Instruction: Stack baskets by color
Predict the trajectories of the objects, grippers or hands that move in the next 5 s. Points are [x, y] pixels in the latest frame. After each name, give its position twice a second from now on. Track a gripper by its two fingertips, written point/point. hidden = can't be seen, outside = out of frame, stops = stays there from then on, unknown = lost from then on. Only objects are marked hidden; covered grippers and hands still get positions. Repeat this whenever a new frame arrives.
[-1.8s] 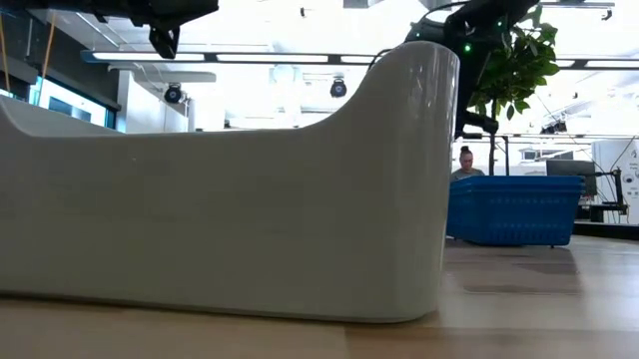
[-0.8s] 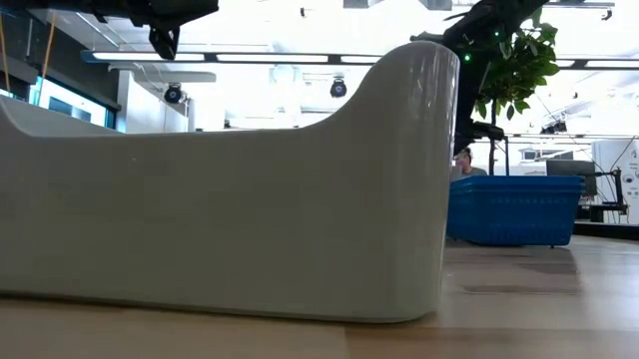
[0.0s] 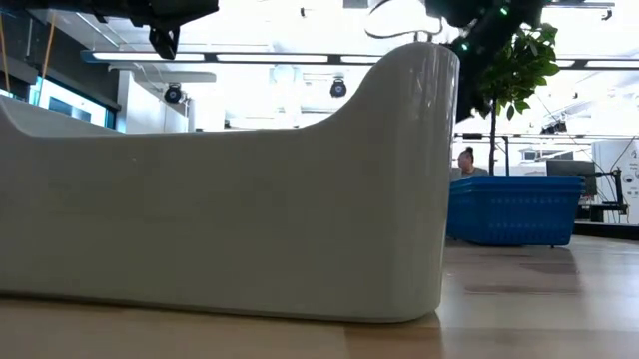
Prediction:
gray plastic basket: [208, 194] [208, 194] [208, 194] [208, 194] [208, 194] [208, 194] [208, 194] [208, 194] [208, 194] [208, 194] [228, 184]
robot's left gripper: [219, 4]/[219, 4] [219, 4]/[219, 4] outside outside outside [229, 6]/outside outside outside outside [223, 41]/outside [217, 123]/[198, 95]
robot's right gripper: [406, 137]/[427, 148] [399, 71]/[404, 102] [403, 62]/[403, 91] [402, 66]/[402, 77] [405, 54]/[405, 54] [403, 42]/[403, 42] [403, 42]/[403, 42] [403, 44]/[403, 44] [404, 47]/[404, 47] stops

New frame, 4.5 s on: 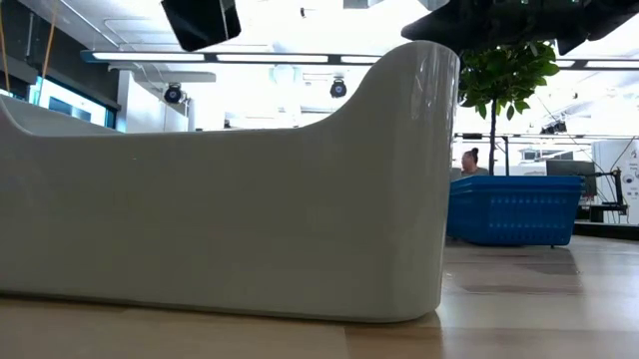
gray plastic basket: [208, 194] [228, 184] [249, 175] [270, 165] [284, 47] [288, 5] [296, 9] [344, 54] [389, 113] [386, 150] [371, 167]
stack of gray baskets: [397, 199] [397, 199] [397, 199] [397, 199] [397, 199] [397, 199] [397, 199] [397, 199] [397, 199] [384, 200] [370, 200]
robot's left gripper: [223, 41]/outside [217, 123]/[198, 95] [224, 187]/[210, 183] [229, 142]/[229, 142] outside [252, 16]/[252, 16] [262, 27]/[262, 27] [299, 58]/[299, 58] [358, 106]/[358, 106] [342, 135]/[342, 135] [327, 148]/[327, 148]
robot's right gripper: [404, 47]/[404, 47] [404, 50]/[404, 50] [404, 52]/[404, 52] [402, 40]/[402, 40] [405, 10]/[405, 10] outside outside outside outside outside outside

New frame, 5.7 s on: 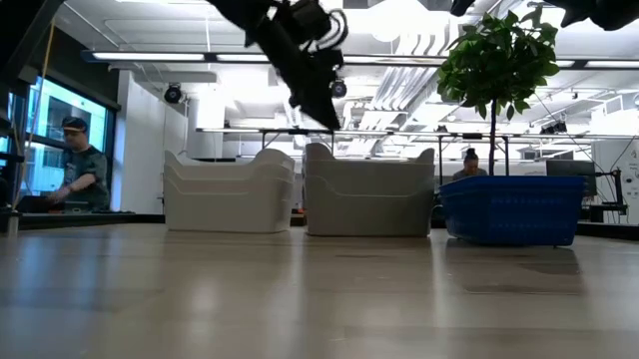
robot's left gripper: [333, 130]/[337, 130] [324, 16]/outside outside outside outside outside [146, 7]/[146, 7] [145, 38]/[145, 38] stops
robot's right gripper: outside outside outside outside outside outside outside outside [436, 2]/[436, 2] [497, 43]/[497, 43] [512, 84]/[512, 84]

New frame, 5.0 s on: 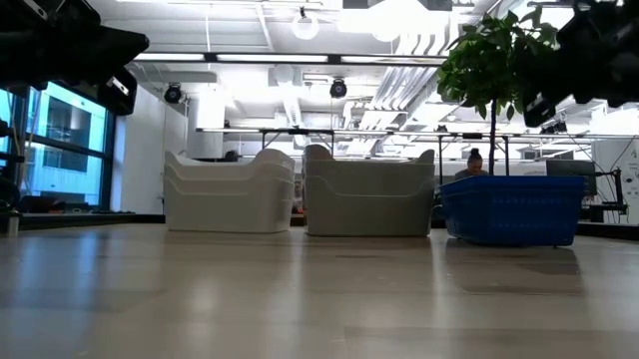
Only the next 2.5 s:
robot's right gripper: [512, 84]/[512, 84] [506, 102]/[506, 102] stops

